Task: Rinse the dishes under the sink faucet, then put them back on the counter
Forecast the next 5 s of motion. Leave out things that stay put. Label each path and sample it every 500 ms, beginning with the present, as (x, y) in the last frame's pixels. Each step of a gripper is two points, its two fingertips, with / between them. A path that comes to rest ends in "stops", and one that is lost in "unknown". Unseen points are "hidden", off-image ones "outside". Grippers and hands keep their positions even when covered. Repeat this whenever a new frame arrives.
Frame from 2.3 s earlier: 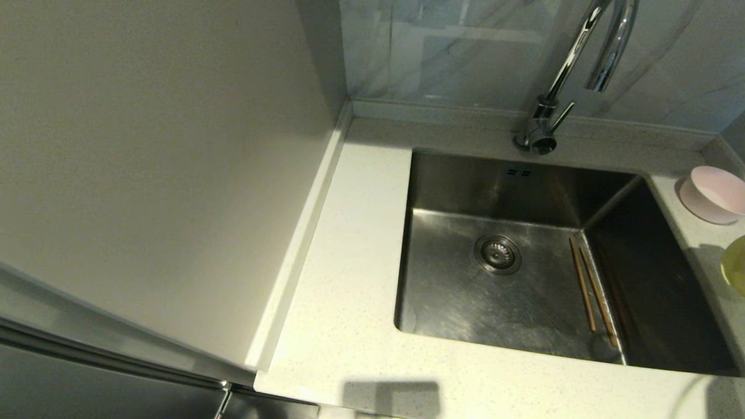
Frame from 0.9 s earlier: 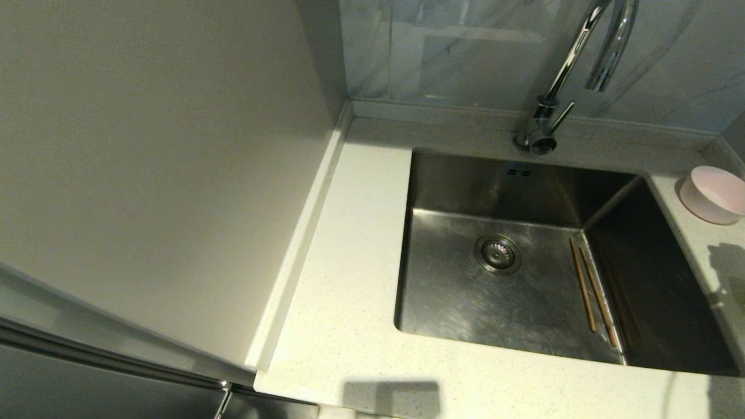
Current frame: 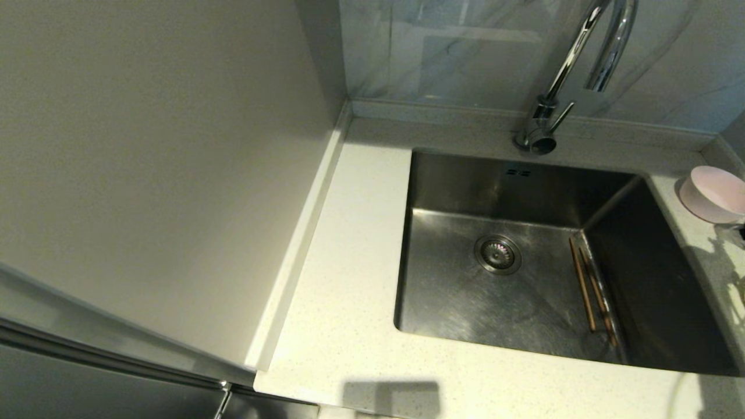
robot's right gripper: (719, 235)/outside (625, 227)/(681, 196) (593, 250)/(639, 223) (580, 247)/(629, 230) (568, 276)/(619, 271) (559, 274)/(607, 271) (565, 267)/(612, 266) (564, 274)/(609, 273) (560, 278)/(604, 277) (556, 281)/(601, 280) (546, 277)/(588, 278)

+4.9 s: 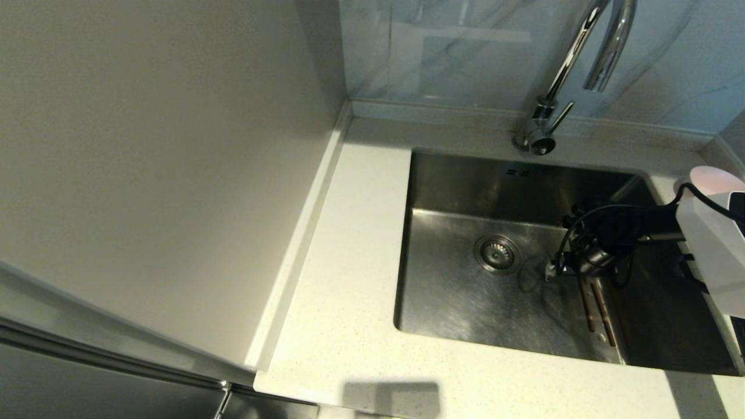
robot's right gripper: (546, 278)/(588, 278) (547, 271)/(589, 272) (559, 263)/(603, 264) (564, 270)/(607, 272) (557, 277)/(599, 279) (547, 282)/(588, 283) (544, 273)/(585, 275) (561, 259)/(604, 261) (560, 267)/(602, 269) (555, 267)/(596, 270) (556, 270)/(596, 274)

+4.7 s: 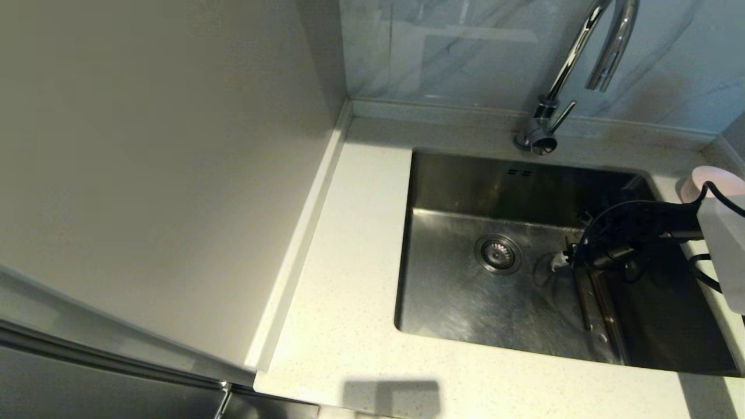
robot's right gripper: (555, 268)/(596, 272) (554, 272)/(592, 277) (546, 275)/(584, 281) (551, 269)/(589, 272) (562, 277)/(599, 275) (566, 279)/(599, 276) (581, 278)/(582, 278) (578, 280)/(579, 280) (566, 273)/(583, 271) (556, 274)/(587, 270) (552, 271)/(588, 267)

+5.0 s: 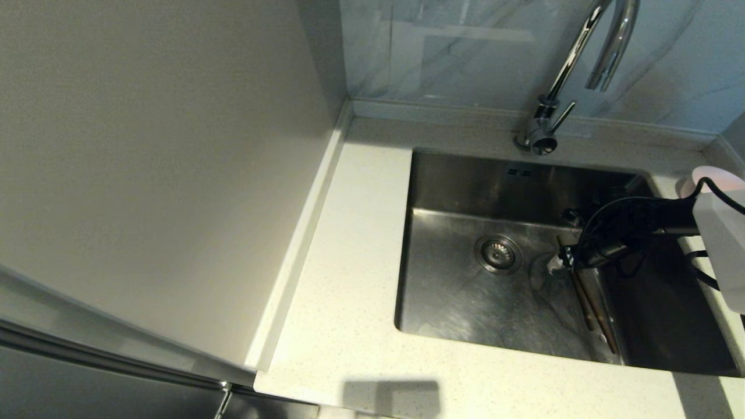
brown wooden chopstick: (575, 283) (575, 283) (575, 283) (575, 283) (574, 282) (580, 275) (585, 270) (565, 288) stops
brown wooden chopstick: (591, 301) (591, 301) (591, 301) (589, 302) (587, 302) (591, 296) (599, 292) (577, 286) (551, 274) (535, 266) (523, 261)
robot's right gripper: (552, 271)/(588, 267) (557, 275)/(595, 272) (555, 278)/(594, 274) (564, 279)/(584, 277) (572, 278)/(575, 278) (578, 270)/(580, 270) (589, 263)/(592, 263) (601, 260)/(602, 260) (610, 250)/(611, 250) (693, 188)/(695, 188) outside

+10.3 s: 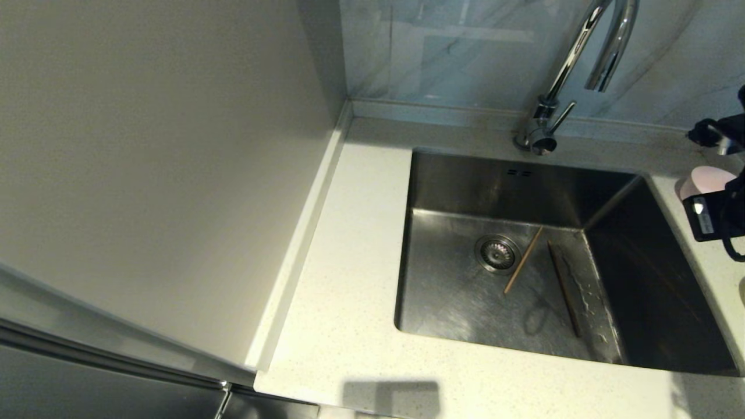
robot's right gripper: (704, 228)/(714, 226) (635, 240)/(685, 233) (581, 249)/(634, 247) (551, 256)/(598, 255) (544, 263)/(588, 262) (545, 266)/(588, 266) (543, 271)/(585, 271) (547, 273)/(580, 272) (561, 279)/(562, 279) (563, 276)/(563, 276) (569, 268)/(571, 268)

